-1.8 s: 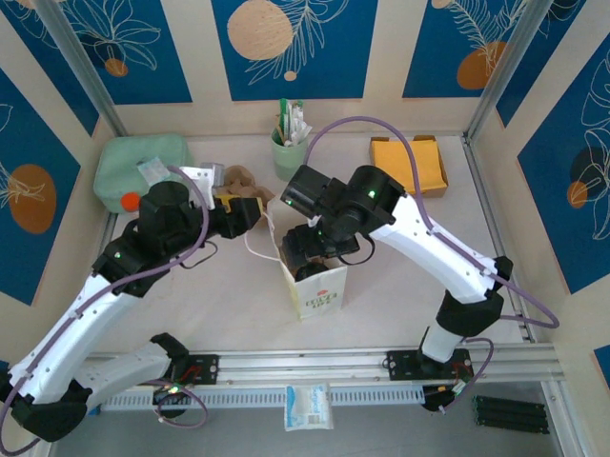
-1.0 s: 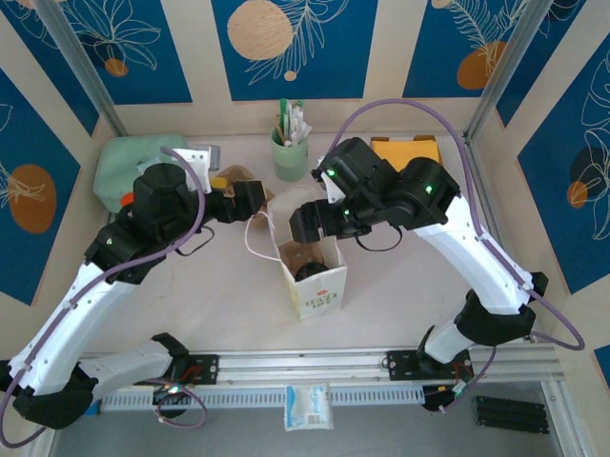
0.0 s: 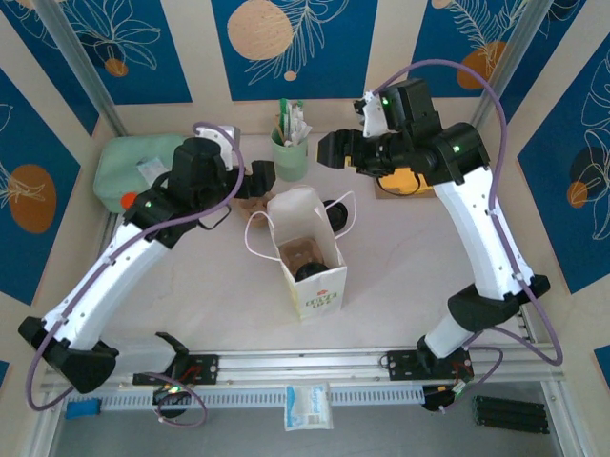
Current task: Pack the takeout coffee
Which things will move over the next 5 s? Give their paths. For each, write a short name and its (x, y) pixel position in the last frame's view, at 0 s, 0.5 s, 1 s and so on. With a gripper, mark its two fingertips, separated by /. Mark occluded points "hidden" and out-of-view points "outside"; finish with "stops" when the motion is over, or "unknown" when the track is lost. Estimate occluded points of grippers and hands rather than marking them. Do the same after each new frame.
white wrapped straw: (296, 145) (296, 145) (296, 145) (296, 145) (296, 145) (296, 145) (296, 145) (297, 139) (298, 131) (299, 129) (310, 111)
white wrapped straw: (299, 143) (299, 143) (299, 143) (299, 143) (299, 143) (299, 143) (299, 143) (308, 149) (318, 157) (327, 166) (331, 170)
robot's left gripper: (229, 164)/(267, 165) (227, 156)/(263, 154) (239, 153)/(272, 150) (249, 156)/(280, 149) (251, 157)/(281, 149) (251, 155)/(282, 148) stops
robot's right gripper: (321, 156)/(346, 161) (325, 131)/(342, 139) (332, 121)/(339, 127) (321, 124)/(326, 132) (311, 122)/(316, 129) (309, 123)/(312, 128) (310, 126)/(310, 126) (315, 119)/(315, 120) (317, 102)/(317, 102) (316, 106)/(316, 106) (329, 93)/(330, 93)

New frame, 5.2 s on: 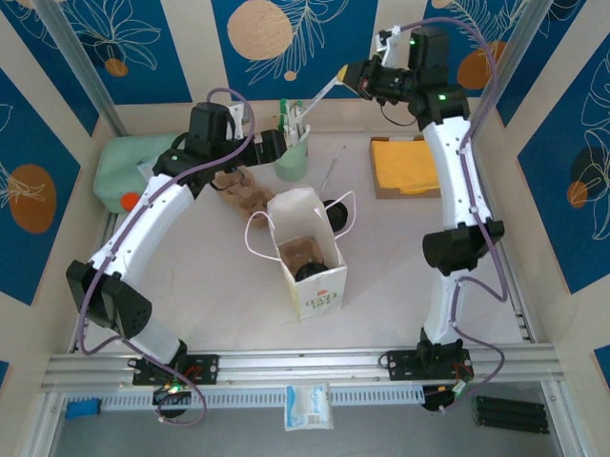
white wrapped straw: (316, 100) (320, 119) (311, 180) (298, 213) (292, 231) (293, 251) (293, 257) (294, 263) stops
robot's left gripper: (251, 149)/(281, 142) (247, 146)/(277, 140) (246, 164)/(279, 160) (245, 179)/(277, 174) (246, 180)/(278, 175) (247, 179)/(279, 175) (257, 166)/(290, 163) (278, 150)/(311, 149) (291, 147)/(323, 148) stops
robot's right gripper: (339, 77)/(340, 77) (346, 95)/(346, 95) (337, 165)/(338, 165) (304, 211)/(304, 211) (292, 222)/(295, 220) (291, 218)/(305, 209) (342, 161)/(359, 161) (397, 168)/(411, 184) (411, 186)/(419, 203) (412, 183)/(417, 195) (410, 184)/(414, 194)

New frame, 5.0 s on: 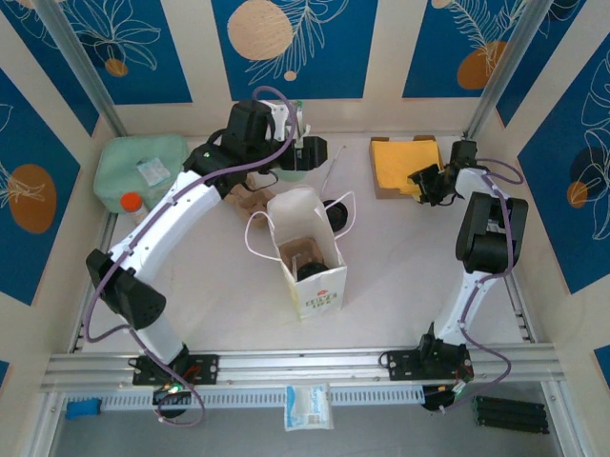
yellow napkin: (407, 165) (407, 165) (407, 162) (413, 155) (410, 135) (380, 118) (334, 136) (297, 160) (285, 191) (294, 205) (308, 197)
robot's left gripper: (293, 150)/(325, 150) (294, 150)/(326, 151) (294, 150)/(326, 151) (289, 147)/(321, 148) (278, 145)/(311, 146) (255, 139)/(292, 139) (222, 131)/(260, 128) (225, 158)/(260, 159) (246, 180)/(276, 183) (260, 194)/(289, 200) (272, 198)/(302, 206)
robot's right gripper: (410, 184)/(414, 194) (410, 188)/(412, 193) (412, 183)/(413, 183) (424, 136)/(424, 136) (422, 114)/(422, 114) (391, 91)/(391, 91) (342, 106)/(342, 106) (296, 135)/(296, 135) (282, 165)/(283, 165) (289, 175)/(289, 175) (304, 165)/(305, 166)

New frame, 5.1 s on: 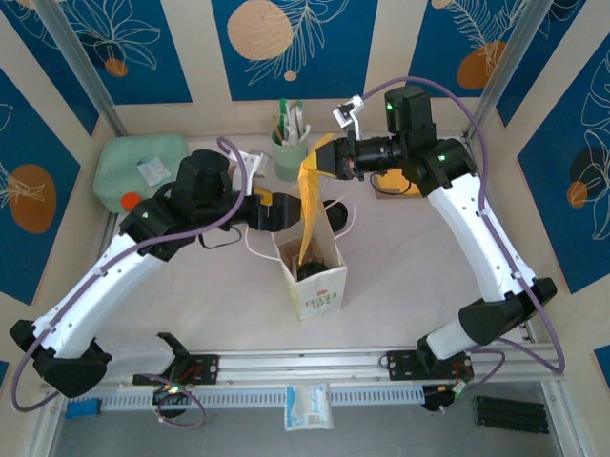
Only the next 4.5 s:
yellow napkin: (311, 195) (307, 212) (293, 222) (309, 258) stops
robot's left gripper: (274, 199)/(303, 207) (271, 204)/(301, 210) (247, 200)/(282, 204) (250, 200)/(285, 205) (226, 183)/(265, 186) (181, 175)/(222, 174) (164, 198)/(205, 198) (176, 228)/(210, 229) (176, 223)/(210, 223) (180, 215)/(213, 217)
robot's right gripper: (305, 165)/(305, 165) (300, 185)/(300, 186) (300, 195)/(303, 196) (301, 189)/(311, 192) (318, 170)/(335, 174) (362, 165)/(387, 170) (406, 200)/(438, 212) (401, 219)/(433, 225) (385, 220)/(416, 219) (387, 211)/(417, 210)

